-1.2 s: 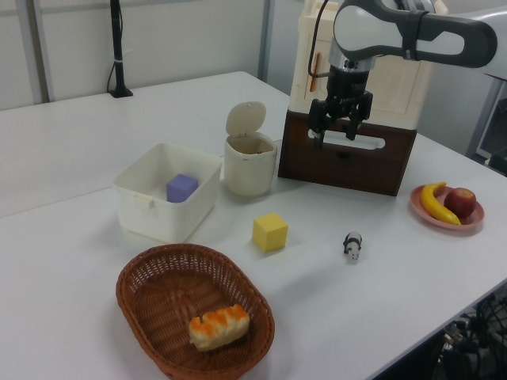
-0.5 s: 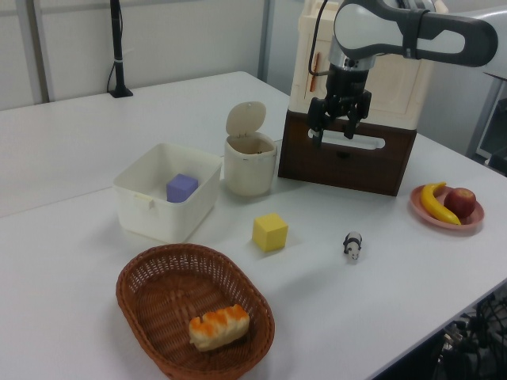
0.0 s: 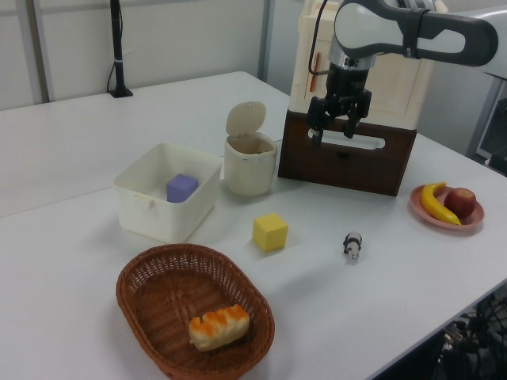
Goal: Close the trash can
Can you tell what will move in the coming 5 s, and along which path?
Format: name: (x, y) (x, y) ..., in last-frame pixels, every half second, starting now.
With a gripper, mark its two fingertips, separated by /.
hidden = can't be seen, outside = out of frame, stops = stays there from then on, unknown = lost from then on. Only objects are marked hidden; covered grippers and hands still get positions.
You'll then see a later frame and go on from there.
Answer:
gripper: (346, 136)/(316, 144) (338, 134)/(317, 139) (311, 126)/(311, 126) (277, 102)/(277, 102) (255, 89)/(255, 89) (252, 80)/(252, 80) (249, 91)/(249, 91) (251, 98)/(251, 98) (258, 96)/(257, 96) (256, 101)/(256, 101) (257, 112)/(257, 112)

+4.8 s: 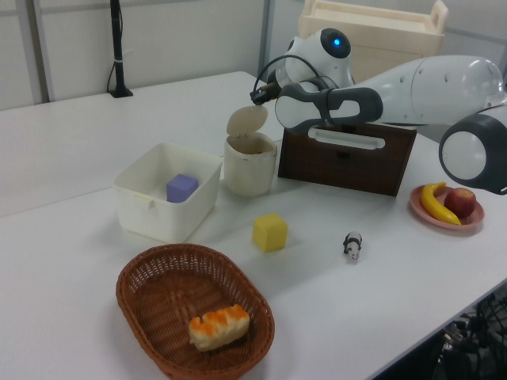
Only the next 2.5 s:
white trash can lid: (247, 120) (250, 130) (250, 137) (250, 143) stops
gripper: (256, 103)/(256, 103) (260, 122)/(259, 122) (262, 133)/(262, 133) (262, 146)/(262, 146) (272, 124)/(271, 125) (341, 131)/(322, 138)

